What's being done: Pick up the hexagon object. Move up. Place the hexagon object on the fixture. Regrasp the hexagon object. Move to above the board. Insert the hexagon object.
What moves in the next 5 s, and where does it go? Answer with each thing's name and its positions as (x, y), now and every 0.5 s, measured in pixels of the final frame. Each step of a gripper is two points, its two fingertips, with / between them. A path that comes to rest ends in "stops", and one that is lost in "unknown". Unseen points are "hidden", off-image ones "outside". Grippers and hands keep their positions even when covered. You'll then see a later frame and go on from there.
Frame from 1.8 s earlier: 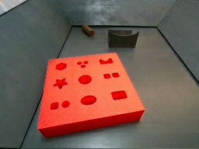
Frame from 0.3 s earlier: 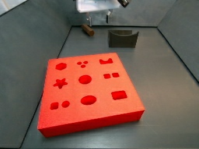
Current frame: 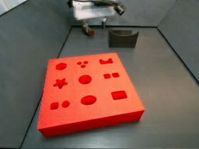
brown hexagonal peg: (88, 30) (88, 30) (87, 30) (86, 30) (86, 26) (85, 17) (86, 11) (90, 8) (93, 6) (102, 8) (112, 11)
gripper: (103, 29)/(89, 32) (95, 33)/(82, 36) (92, 33)/(86, 35) (91, 33)/(85, 35) (91, 30)/(85, 32) (91, 21)/(85, 22) (91, 10)/(84, 11) outside (99, 11)/(90, 11) (107, 20)/(98, 19) (116, 23)/(107, 23)

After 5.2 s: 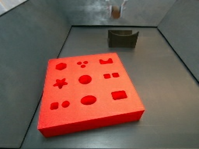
brown hexagonal peg: (116, 12) (120, 8) (124, 4) (123, 11) (123, 27) (123, 31) (123, 33) stops
gripper: (121, 17)/(112, 17) (132, 5)/(122, 5) (132, 4)/(122, 5) (130, 13)/(121, 14) (129, 30)/(120, 30) (129, 35)/(120, 35) (135, 30)/(116, 30) (138, 16)/(118, 15) (142, 4)/(120, 2) (143, 2)/outside (142, 2)/outside

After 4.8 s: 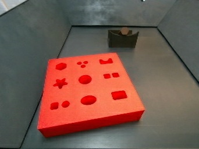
brown hexagonal peg: (123, 33) (123, 33) (123, 33) (123, 33) (123, 33) (123, 33) hidden hidden hidden (125, 11) (123, 0)
gripper: (142, 2)/outside (141, 1)/outside outside outside outside (135, 8)/(114, 7) (132, 22)/(113, 22) (131, 32)/(113, 32) (127, 28)/(119, 28) (128, 15)/(120, 13) outside

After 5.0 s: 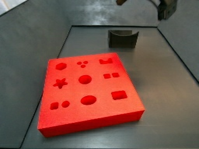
brown hexagonal peg: (123, 0) hidden hidden hidden hidden hidden (75, 16) (68, 30) (61, 45) (61, 50) (59, 50)
gripper: outside outside outside outside outside outside (90, 1)/outside (70, 38)/(57, 33) (70, 47)/(58, 43) (69, 51)/(57, 47) (66, 50)/(55, 46)

